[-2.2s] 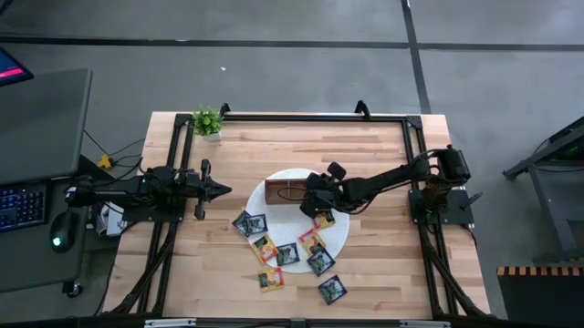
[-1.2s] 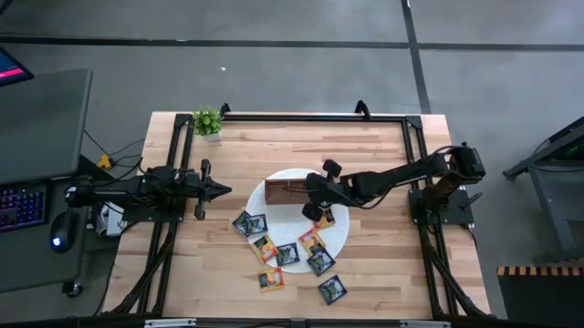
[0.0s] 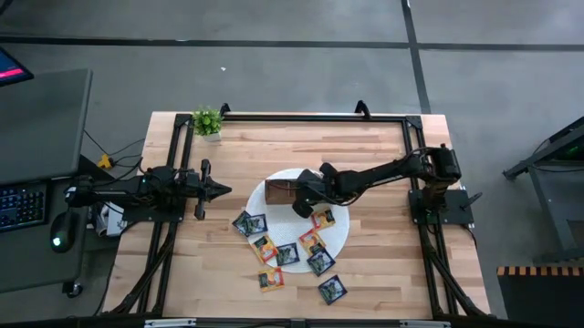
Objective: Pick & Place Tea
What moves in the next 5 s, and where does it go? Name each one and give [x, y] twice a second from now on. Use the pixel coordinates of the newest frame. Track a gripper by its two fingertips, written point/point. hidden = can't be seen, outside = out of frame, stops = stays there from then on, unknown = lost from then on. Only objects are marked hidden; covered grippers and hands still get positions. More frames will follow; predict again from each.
robot's right gripper: [304, 188]/[304, 188] [307, 190]/[307, 190] [304, 179]/[304, 179] [315, 198]/[315, 198] [321, 197]/[321, 197] [322, 197]/[322, 197] [322, 195]/[322, 195] [324, 198]/[324, 198] [324, 191]/[324, 191] [321, 193]/[321, 193] [332, 218]/[332, 218]

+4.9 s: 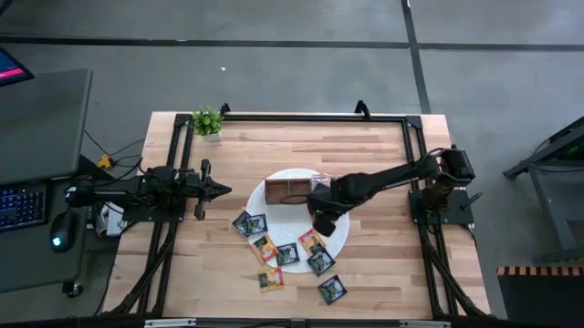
robot's right gripper: [329, 212]/[329, 212] [336, 248]/[339, 245] [329, 265]/[336, 259] [331, 265]/[338, 259] [329, 266]/[336, 260] [326, 268]/[333, 262] [329, 265]/[331, 263] [331, 263]/[331, 263] [337, 242]/[337, 242] [333, 201]/[333, 201] [317, 175]/[317, 175]

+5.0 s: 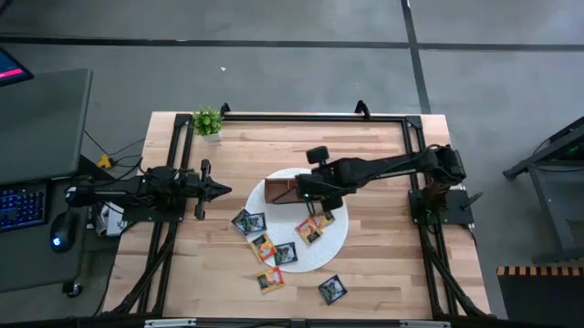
robot's right gripper: [317, 175]/[317, 175] [308, 174]/[308, 174] [309, 178]/[309, 178] [313, 179]/[313, 179] [311, 179]/[311, 179] [310, 177]/[309, 172] [322, 187]/[323, 180] [358, 231]/[362, 225] [346, 271]/[350, 267] [340, 291]/[348, 281] [336, 292]/[345, 281]

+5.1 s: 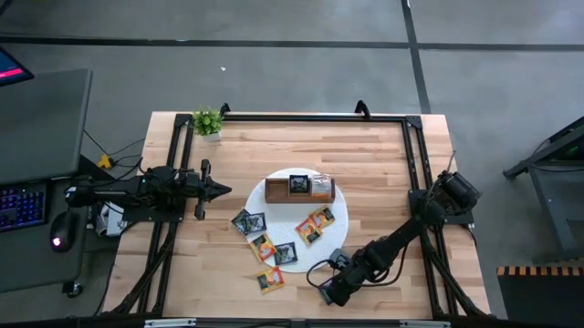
robot's right gripper: [336, 292]/[344, 281] [332, 295]/[340, 284] [332, 294]/[339, 285] [333, 289]/[338, 282] [333, 287]/[339, 280] [334, 286]/[339, 279] [334, 284]/[338, 277] [336, 279]/[337, 278] [334, 268]/[334, 268] [328, 240]/[328, 240] [307, 206]/[307, 206]

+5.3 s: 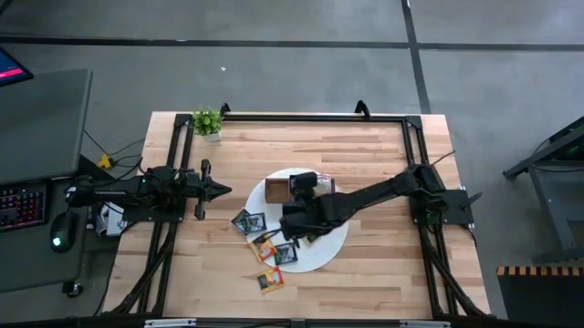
robot's right gripper: [300, 193]/[300, 193] [298, 174]/[298, 174] [298, 175]/[298, 175] [299, 178]/[299, 178] [300, 181]/[300, 181] [299, 177]/[299, 177] [299, 176]/[298, 169] [293, 200]/[295, 191] [310, 247]/[316, 242] [301, 261]/[309, 255] [292, 262]/[303, 255]

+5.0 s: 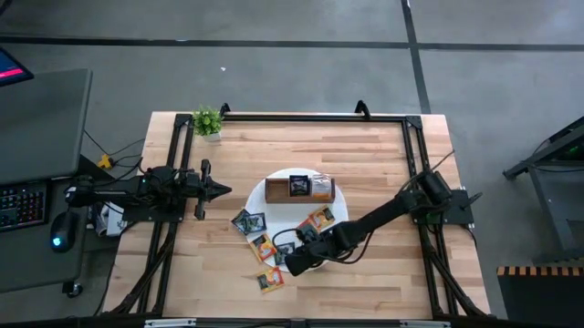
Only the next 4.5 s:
dark tea packet: [285, 253] [285, 253] [285, 253] [282, 254] [280, 254] [279, 254] [279, 254] [279, 254] [268, 257] [268, 257]
orange tea packet: [321, 217] [321, 217] [321, 217] [320, 219] [319, 219] [318, 220] [318, 220] [318, 220] [312, 227] [312, 227]
orange tea packet: [263, 247] [263, 247] [263, 247] [260, 246] [259, 245] [258, 245] [258, 245] [258, 245] [249, 243] [247, 244]
robot's right gripper: [292, 262]/[303, 255] [290, 264]/[301, 258] [287, 264]/[298, 258] [284, 263]/[295, 259] [282, 265]/[291, 261] [282, 264]/[291, 260] [282, 262]/[291, 258] [282, 260]/[291, 257] [273, 263]/[282, 259] [279, 259]/[280, 259]

